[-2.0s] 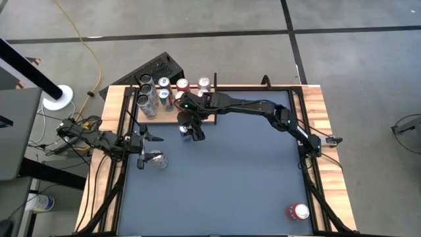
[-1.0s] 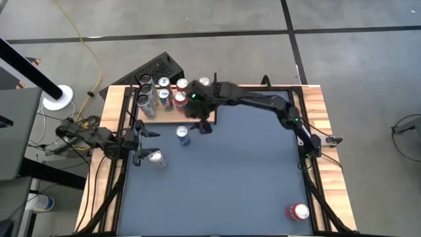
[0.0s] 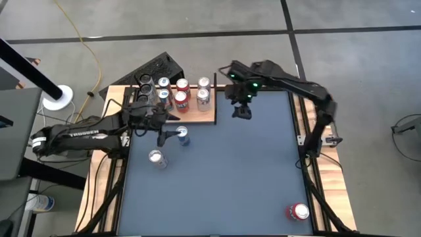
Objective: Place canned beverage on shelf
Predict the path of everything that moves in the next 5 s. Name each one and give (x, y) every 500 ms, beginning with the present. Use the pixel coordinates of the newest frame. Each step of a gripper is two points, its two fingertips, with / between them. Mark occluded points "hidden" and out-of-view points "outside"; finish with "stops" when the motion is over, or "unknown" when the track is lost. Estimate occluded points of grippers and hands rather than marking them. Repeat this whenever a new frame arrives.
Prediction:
blue and silver can: (184, 136) (184, 136) (184, 136) (183, 136) (180, 131) (172, 119) (169, 113) stops
robot's left gripper: (180, 119)/(181, 132) (186, 123)/(186, 137) (188, 126)/(188, 139) (188, 126)/(187, 138) (185, 125)/(185, 134) (175, 109)/(178, 118) (171, 103)/(175, 111) (170, 103)/(174, 111) (170, 102)/(175, 111) (170, 102)/(175, 111) (170, 98)/(175, 108)
robot's right gripper: (233, 117)/(232, 106) (238, 123)/(239, 111) (237, 122)/(238, 110) stops

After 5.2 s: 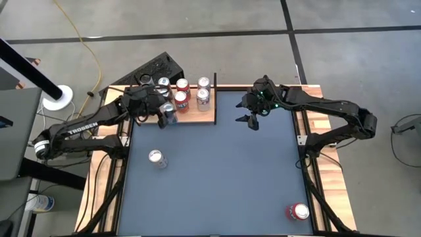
robot's left gripper: (172, 99)/(177, 109) (183, 115)/(184, 125) (186, 120)/(186, 121) (181, 117)/(181, 117) (176, 115)/(176, 115) (173, 113)/(173, 113) (178, 116)/(178, 116) (179, 134)/(179, 134) (178, 150)/(178, 150) (178, 156)/(178, 156) (177, 159)/(177, 159)
robot's right gripper: (236, 120)/(236, 108) (236, 120)/(236, 108) (236, 120)/(236, 108) (236, 120)/(236, 108) (235, 120)/(236, 108) (235, 120)/(236, 108) (235, 120)/(236, 108) (234, 127)/(233, 115) (246, 154)/(248, 142) (272, 193)/(282, 186) (294, 211)/(308, 206)

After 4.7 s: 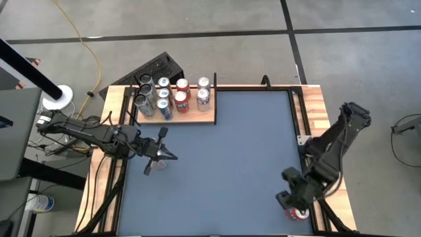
red soda can: (297, 211) hidden hidden hidden hidden hidden hidden hidden (269, 190) (246, 165) (231, 150)
robot's right gripper: (286, 204)/(298, 198) (295, 216)/(308, 210) (297, 217)/(310, 211) (297, 214)/(309, 208) (295, 215)/(307, 209) (293, 215)/(305, 208) (293, 215)/(304, 207) (291, 207)/(298, 199) (271, 191)/(276, 182) (247, 164)/(250, 156) (230, 144)/(232, 136)

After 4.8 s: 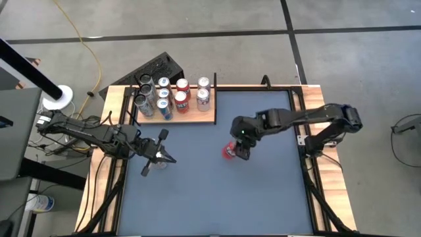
red soda can: (232, 149) (229, 151) (229, 152) (234, 153) (234, 153) (232, 154) (224, 155) (216, 156) (204, 154) (190, 146) (186, 138)
robot's left gripper: (176, 162)/(176, 162) (177, 160)/(177, 160) (177, 159)/(177, 159) (178, 157)/(178, 157) (179, 153)/(179, 153) (180, 149)/(180, 149) (180, 148)/(180, 148) (180, 148)/(180, 148) (180, 149)/(180, 149) (181, 143)/(181, 144) (179, 128)/(181, 137)
robot's right gripper: (235, 149)/(237, 141) (225, 144)/(226, 136) (218, 150)/(217, 143) (241, 149)/(242, 137) (245, 160)/(250, 150) (243, 158)/(247, 149) (231, 163)/(233, 153) (220, 164)/(222, 154) (210, 162)/(211, 152) (194, 152)/(197, 142) (191, 143)/(194, 133)

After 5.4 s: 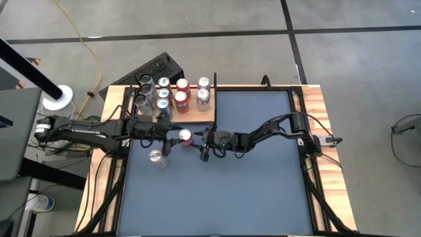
robot's left gripper: (183, 129)/(185, 140) (187, 127)/(190, 138) (188, 126)/(192, 137) (189, 127)/(192, 138) (189, 124)/(193, 139) (186, 127)/(191, 141) (187, 128)/(192, 142) (186, 127)/(192, 140) (186, 128)/(191, 141) (186, 127)/(190, 138) (190, 119)/(193, 131)

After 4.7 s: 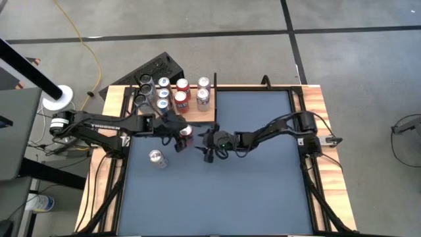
red soda can: (187, 134) (186, 129) (185, 123) (184, 121) (182, 119) (182, 117) stops
robot's left gripper: (188, 125)/(192, 136) (188, 116)/(192, 127) (187, 112)/(190, 123) (187, 112)/(190, 123) (183, 111)/(186, 122) (183, 107)/(187, 118) stops
robot's right gripper: (196, 146)/(198, 136) (202, 142)/(204, 131) (200, 143)/(202, 132) (196, 140)/(198, 129) (190, 141)/(193, 130) (190, 140)/(193, 130) (190, 140)/(193, 130) (190, 138)/(193, 128) (190, 138)/(193, 128) (187, 138)/(191, 128) (186, 129)/(192, 120)

